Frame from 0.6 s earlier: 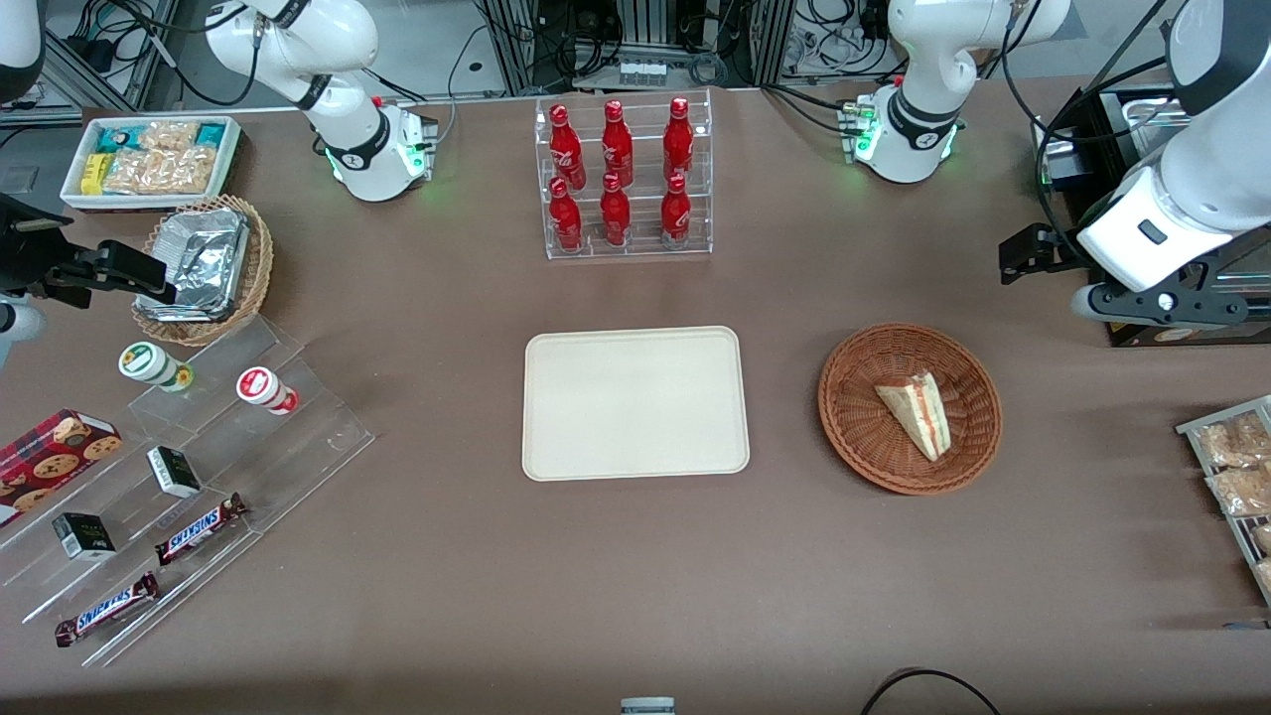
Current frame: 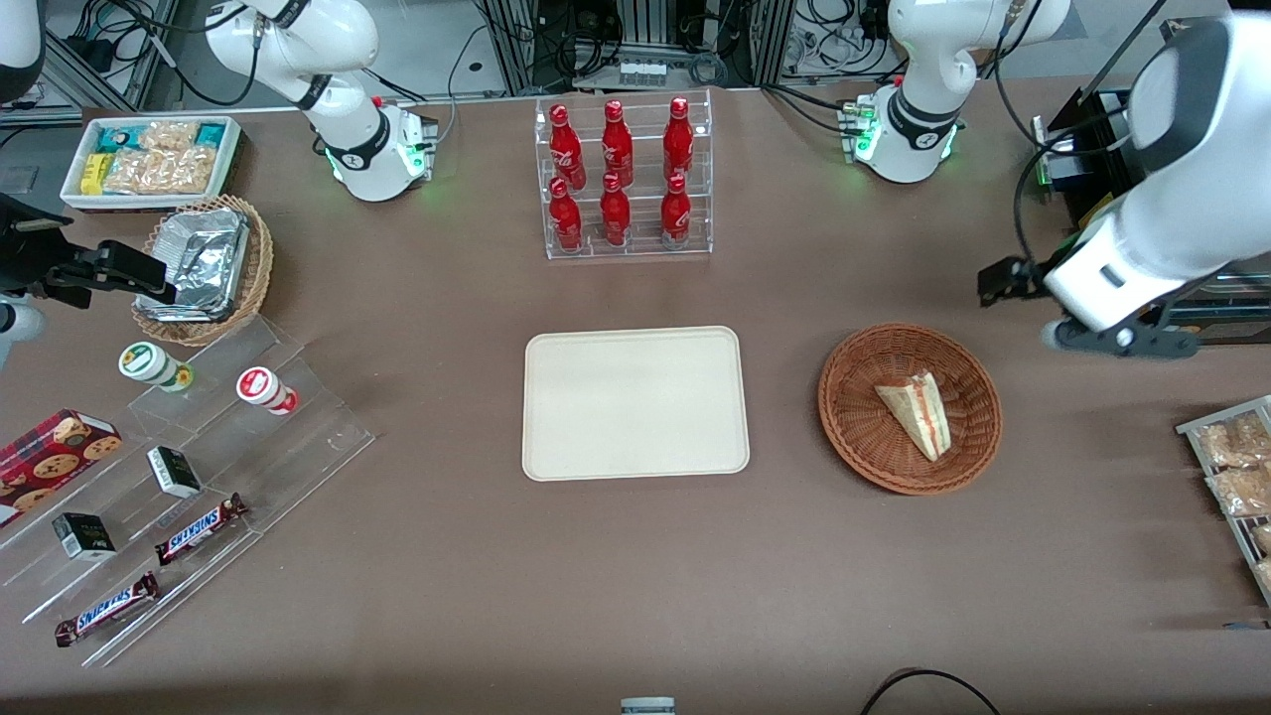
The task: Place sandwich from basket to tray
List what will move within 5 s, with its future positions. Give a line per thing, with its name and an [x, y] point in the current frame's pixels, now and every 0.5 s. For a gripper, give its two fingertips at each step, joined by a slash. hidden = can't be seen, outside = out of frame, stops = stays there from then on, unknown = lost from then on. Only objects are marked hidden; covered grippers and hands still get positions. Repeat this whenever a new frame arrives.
triangular sandwich: [918, 413] [918, 413] [918, 413] [918, 413] [918, 413] [918, 412] [883, 411] [779, 411] [697, 409] [651, 405] [636, 403]
gripper: [984, 301]/[1059, 308] [938, 348]/[1002, 352] [925, 371]/[979, 354] [909, 396]/[947, 362] [896, 400]/[934, 367] [907, 397]/[924, 385] [887, 385]/[895, 381] [776, 375]/[785, 373] [683, 382]/[691, 380] [635, 376]/[642, 373] [622, 378]/[637, 373]

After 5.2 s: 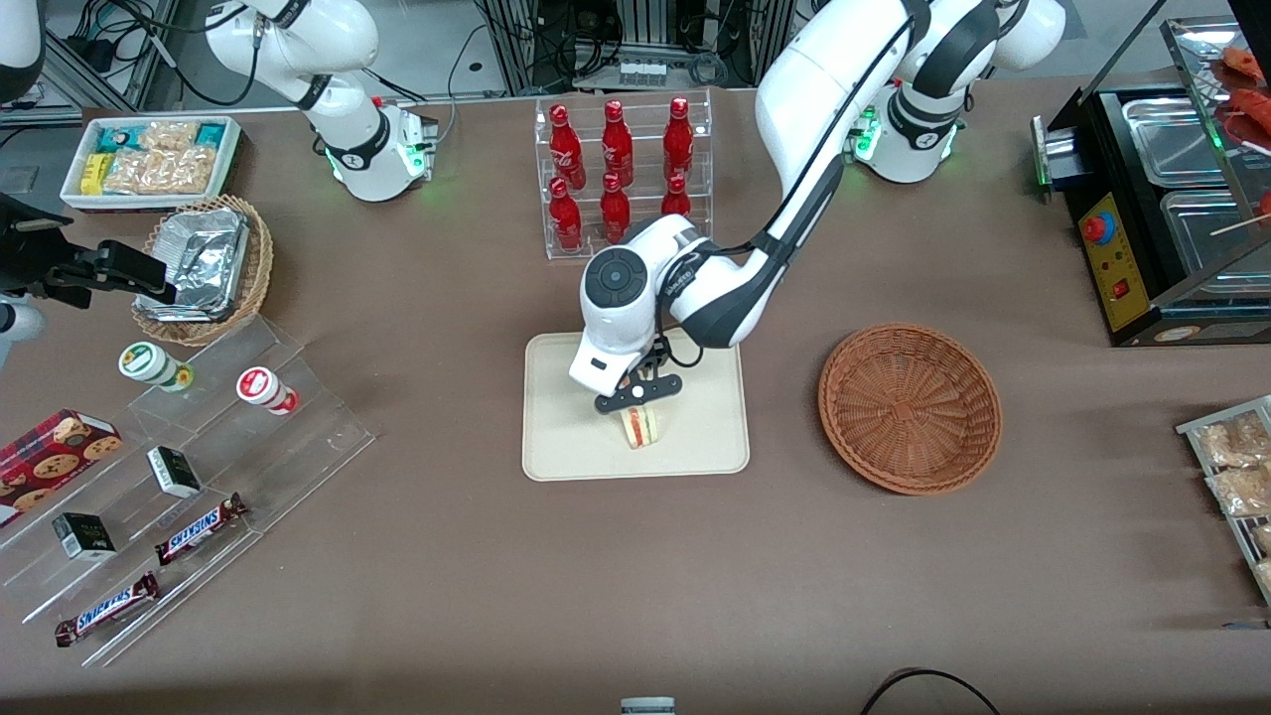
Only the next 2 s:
gripper: [611, 382]/[641, 374] [619, 386]/[676, 373] [710, 408]/[768, 393] [824, 405]/[887, 398] [927, 345]/[996, 350]

